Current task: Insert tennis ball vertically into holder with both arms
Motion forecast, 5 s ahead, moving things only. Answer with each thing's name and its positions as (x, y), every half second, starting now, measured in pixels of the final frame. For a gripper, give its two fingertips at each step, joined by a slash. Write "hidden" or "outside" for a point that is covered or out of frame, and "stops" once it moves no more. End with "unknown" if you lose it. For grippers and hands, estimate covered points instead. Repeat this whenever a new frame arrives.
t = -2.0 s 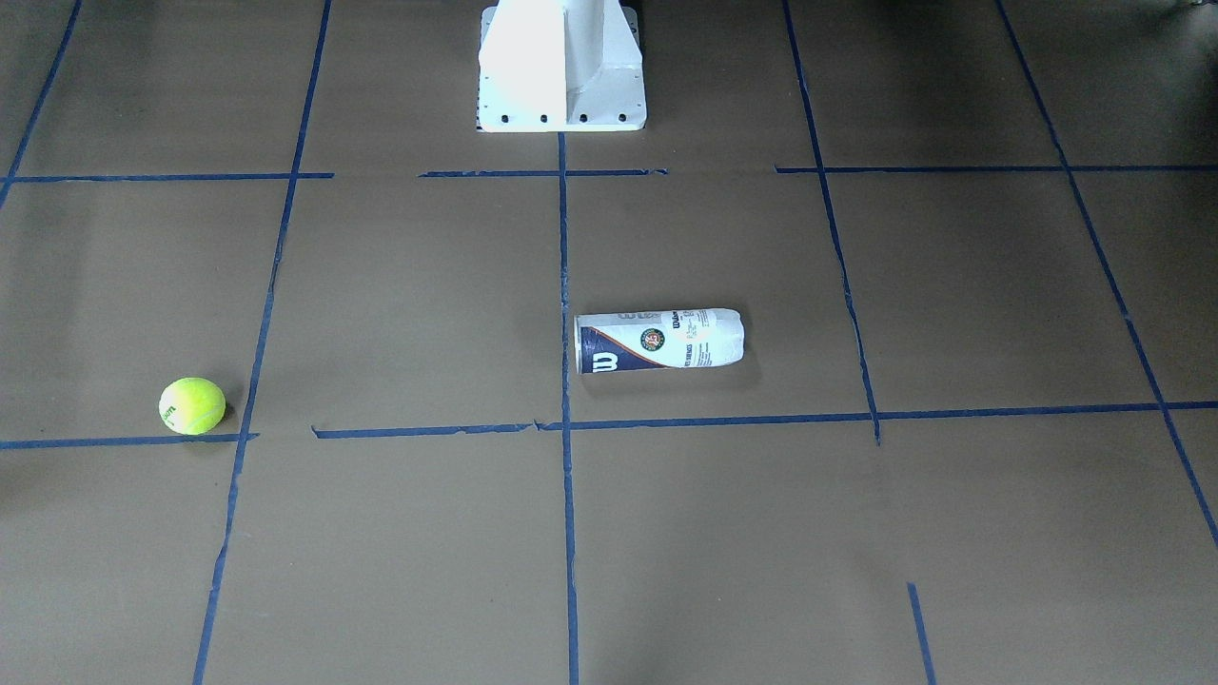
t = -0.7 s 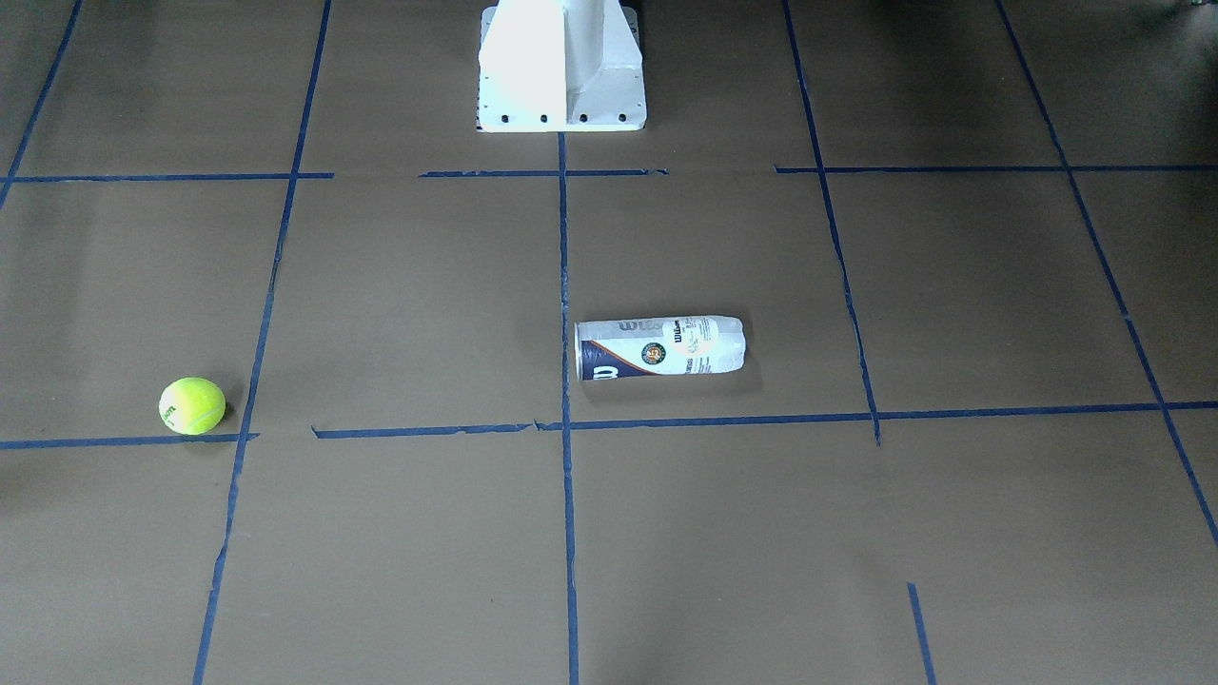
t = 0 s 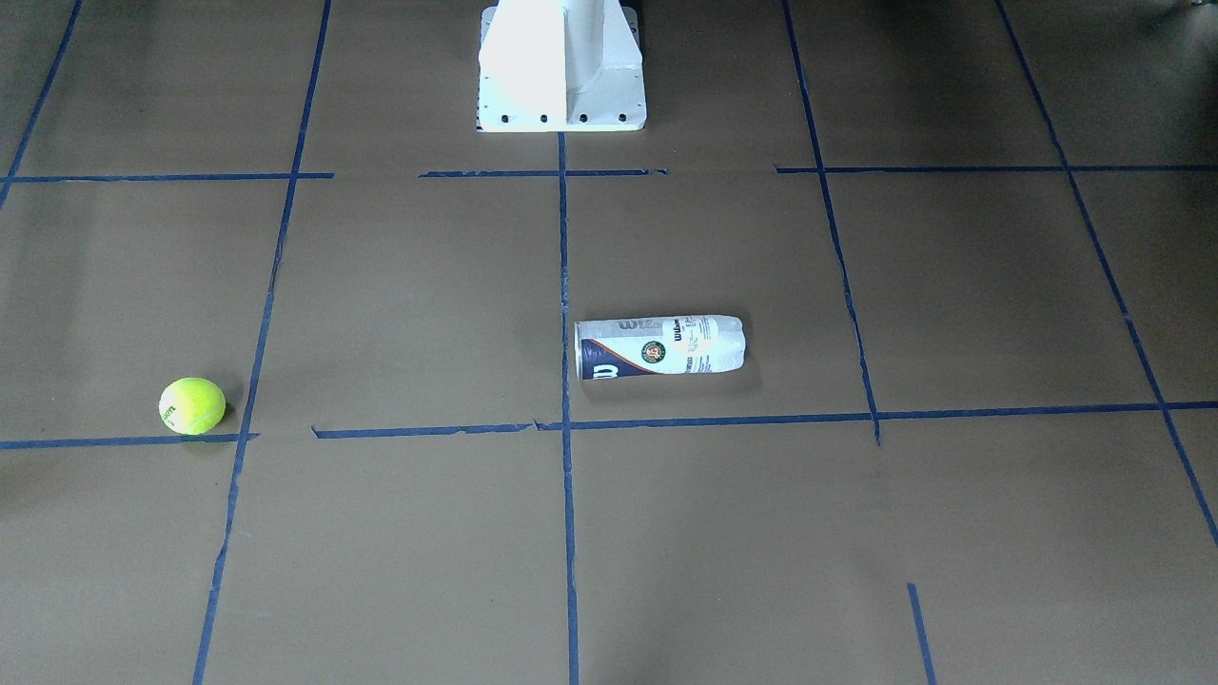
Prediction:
robot's left gripper: outside outside (1212, 299)/(1136, 261) (1058, 334)/(994, 279) (849, 327)/(804, 262) (690, 323)/(659, 262) (617, 347)/(601, 288) (601, 362)/(593, 305) (599, 362)/(594, 308) (601, 369)/(597, 316) (601, 386)/(598, 334)

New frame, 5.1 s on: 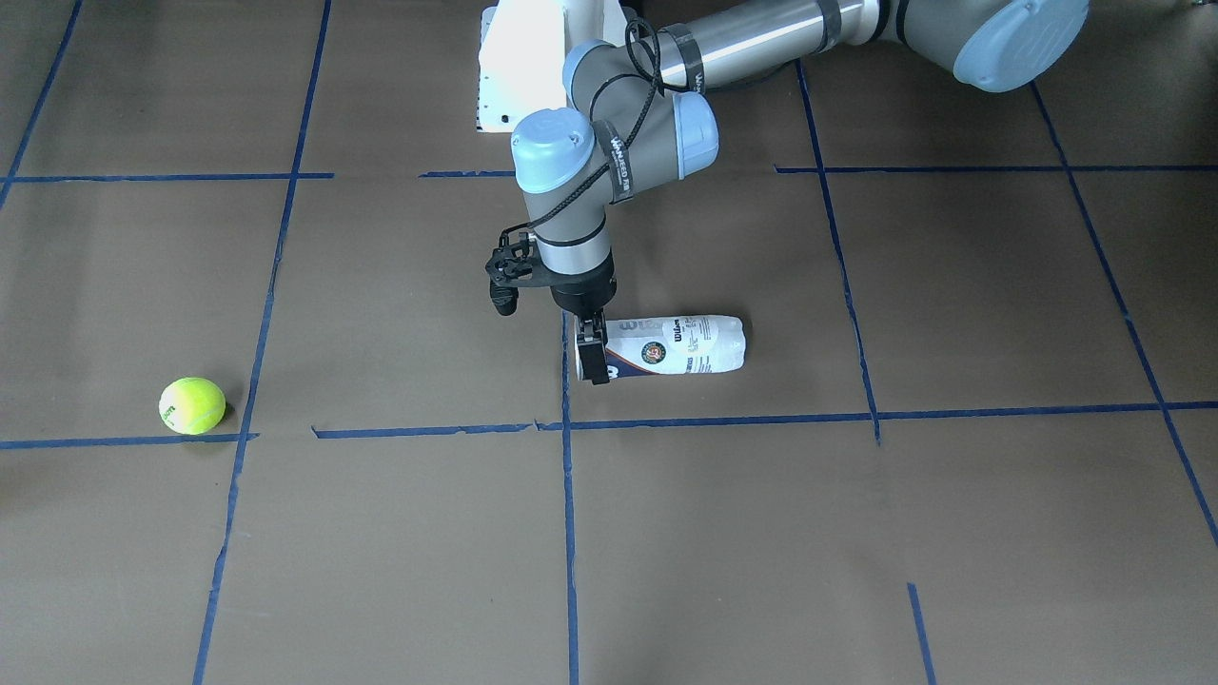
white tennis ball can: (658, 346) (651, 346) (640, 344) (608, 326) (574, 307) (541, 288) (548, 290) (561, 296) stops
robot's left gripper: (603, 389)/(599, 338) (608, 391)/(606, 345) (590, 384)/(588, 344) (524, 361)/(507, 322) (515, 334)/(481, 291) (532, 311)/(493, 270) (558, 305)/(515, 267) (571, 301)/(524, 259) stops

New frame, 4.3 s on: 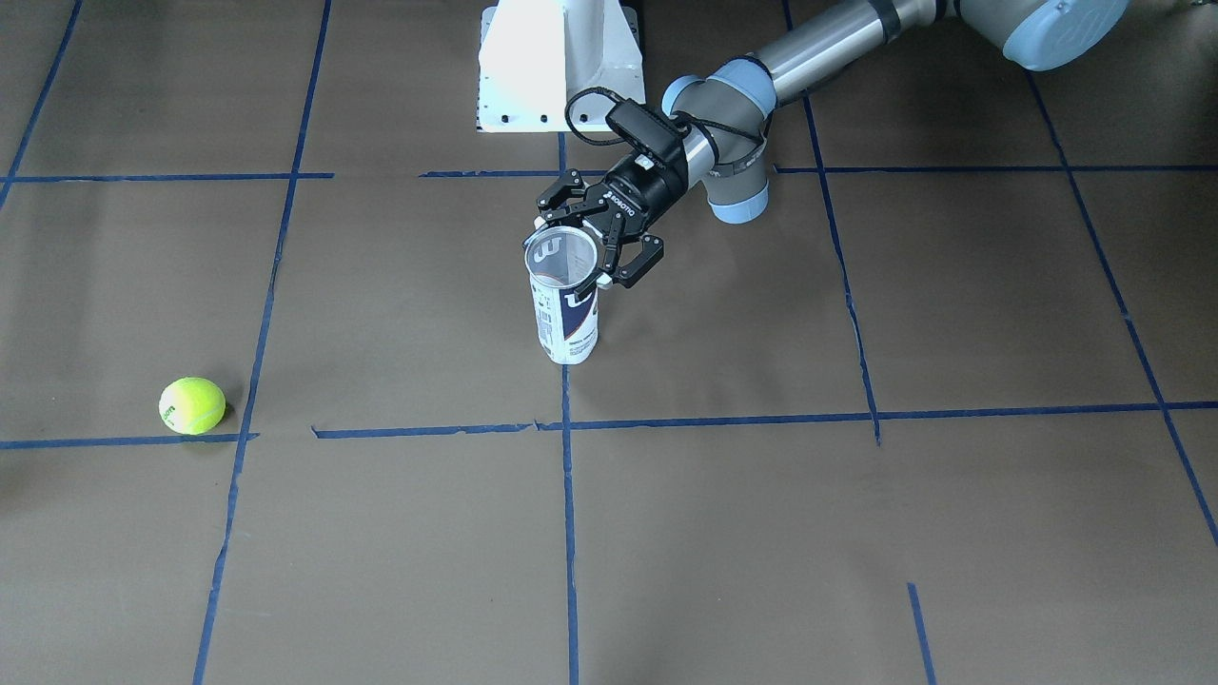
yellow tennis ball: (192, 405) (192, 405) (192, 405) (192, 405) (192, 405) (192, 405) (192, 405) (197, 401) (223, 375) (250, 349) (320, 318)
robot's right gripper: outside outside (6, 302)/outside (126, 344)/(44, 352) (203, 375)/(125, 380) (219, 386)/(142, 389) (229, 401)/(152, 404) (234, 412)/(158, 414) (227, 416)/(172, 419) (257, 385)/(202, 393) (364, 302)/(305, 309)

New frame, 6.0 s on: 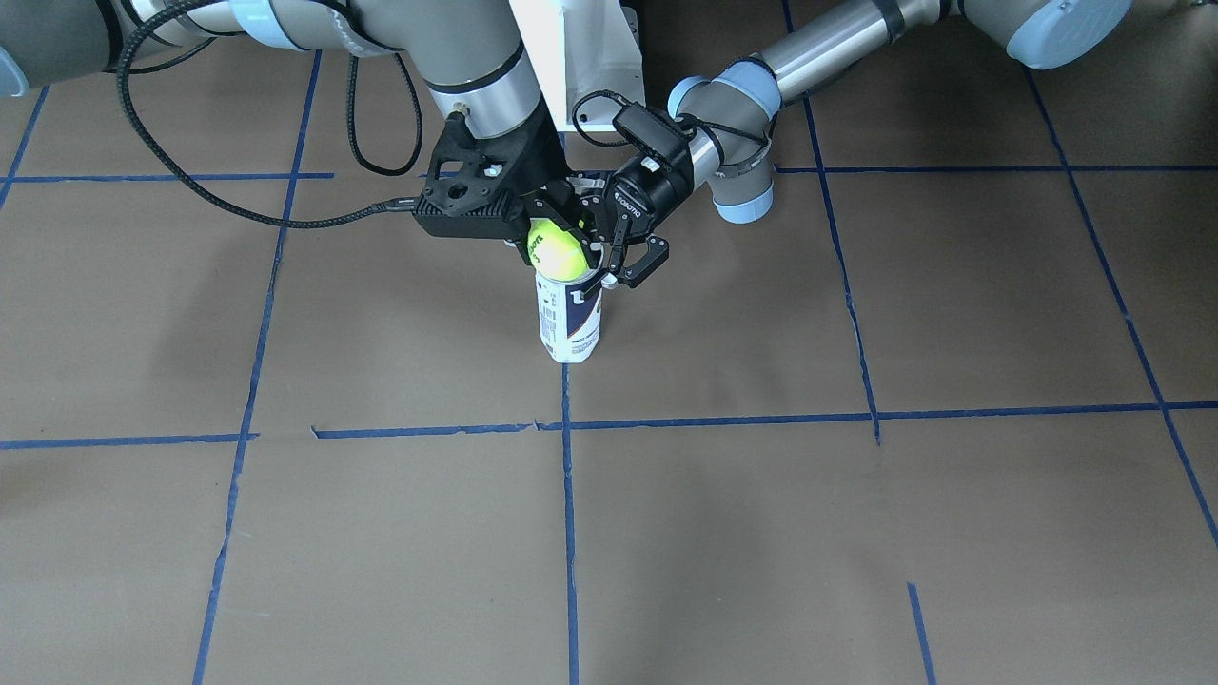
robot's right gripper: (594, 260)/(537, 258) (599, 259)/(543, 257) (597, 251)/(541, 250) (601, 249)/(534, 247) (583, 252)/(505, 251) (372, 334)/(290, 334) (123, 432)/(30, 434) outside outside outside outside

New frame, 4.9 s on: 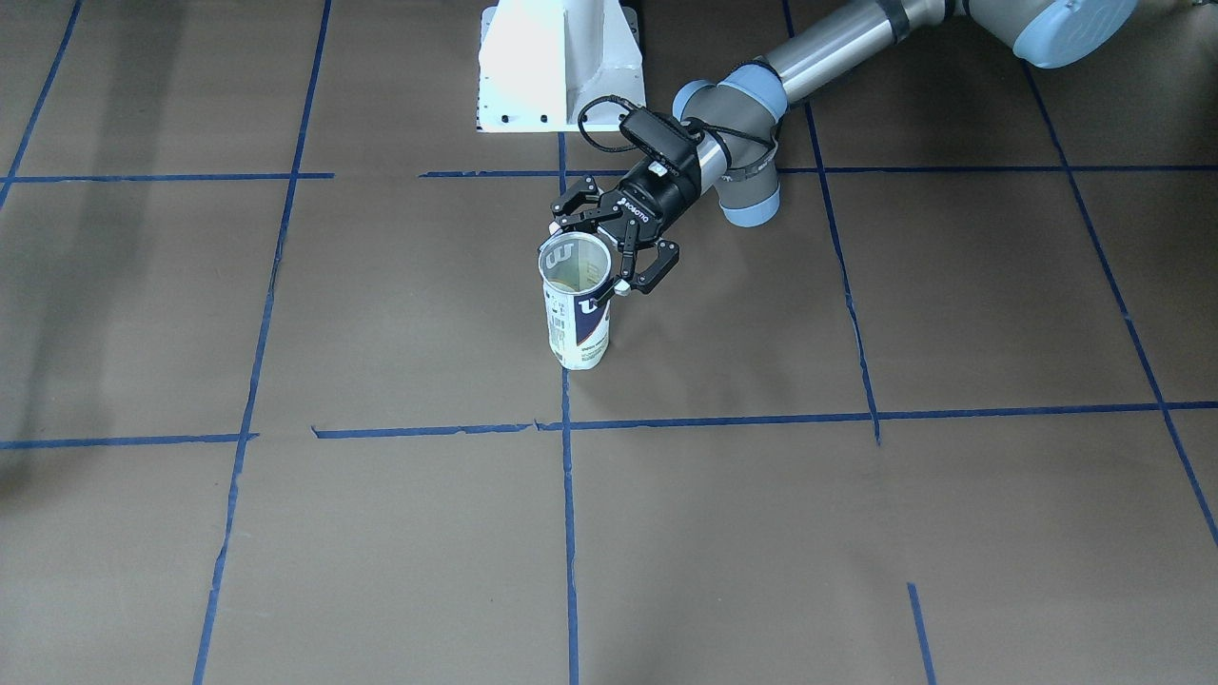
yellow tennis ball: hidden hidden hidden hidden hidden (204, 285) (311, 259) (510, 211) (565, 225) (579, 253) (579, 286)
robot's right gripper: outside outside outside outside outside (136, 345)/(62, 358) (450, 196)/(391, 204) (580, 209)/(522, 214) (609, 238)/(551, 241) (609, 241)/(550, 244) (616, 237)/(534, 241)

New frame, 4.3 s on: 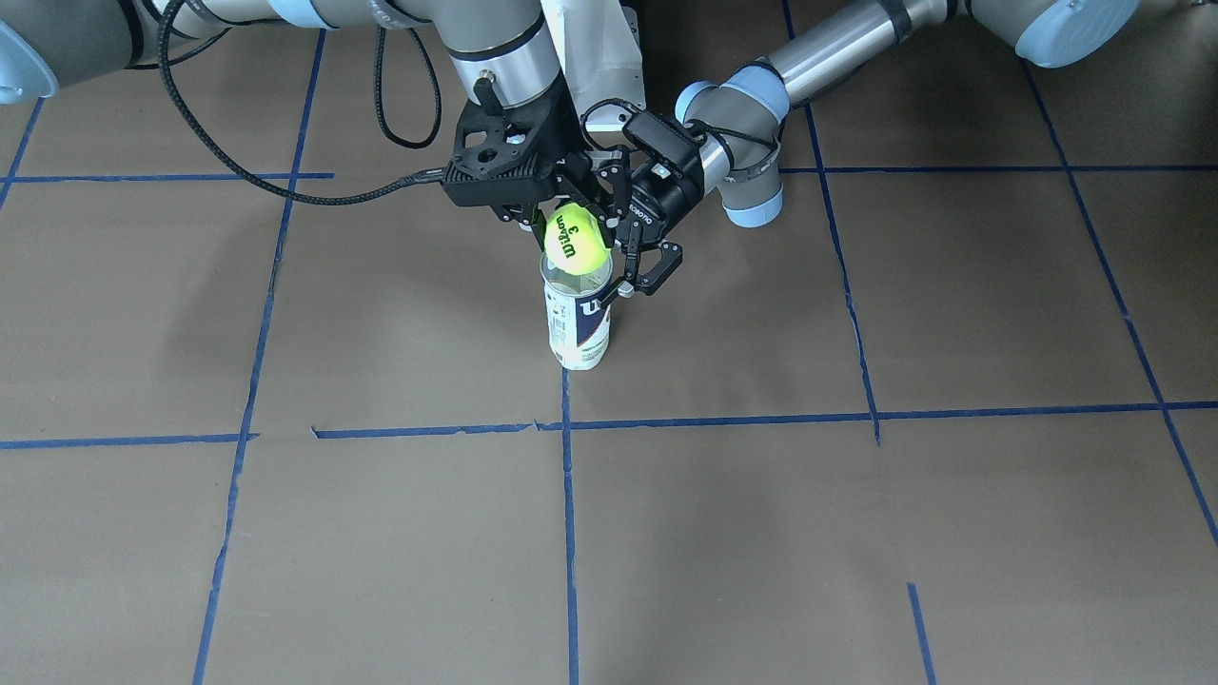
yellow tennis ball: (579, 238) (579, 270) (579, 303) stops
robot's left gripper: (594, 309)/(543, 265) (595, 309)/(544, 266) (599, 309)/(544, 263) (602, 294)/(541, 243) (638, 299)/(569, 244) (768, 365)/(691, 305) (999, 439)/(917, 388) (1208, 391)/(1136, 355) outside outside outside
robot's right gripper: (609, 240)/(552, 243) (613, 239)/(540, 242) (614, 238)/(531, 242) (543, 253)/(457, 258) (385, 258)/(301, 262) (296, 278)/(214, 281) (188, 302)/(101, 305) (48, 318)/outside outside outside outside

